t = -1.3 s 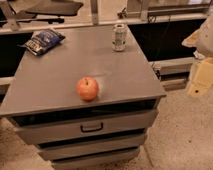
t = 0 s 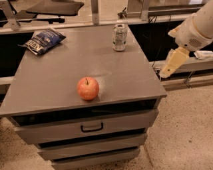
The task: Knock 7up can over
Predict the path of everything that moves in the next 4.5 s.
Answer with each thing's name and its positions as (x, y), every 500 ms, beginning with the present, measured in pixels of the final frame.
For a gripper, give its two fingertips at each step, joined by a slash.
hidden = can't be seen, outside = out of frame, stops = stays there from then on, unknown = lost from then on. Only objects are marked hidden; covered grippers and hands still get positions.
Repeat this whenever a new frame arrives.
silver and green 7up can: (119, 38) (119, 38) (119, 38) (119, 38) (119, 38) (111, 44) (102, 50) (97, 55) (102, 57) (105, 58)
robot gripper: (162, 76)/(169, 33) (144, 64)/(155, 29) (129, 55)/(143, 26) (121, 51)/(135, 25) (116, 49)/(129, 28) (110, 48)/(119, 26) (104, 47)/(109, 25) (101, 46)/(102, 22) (110, 45)/(110, 17) (118, 45)/(118, 14)

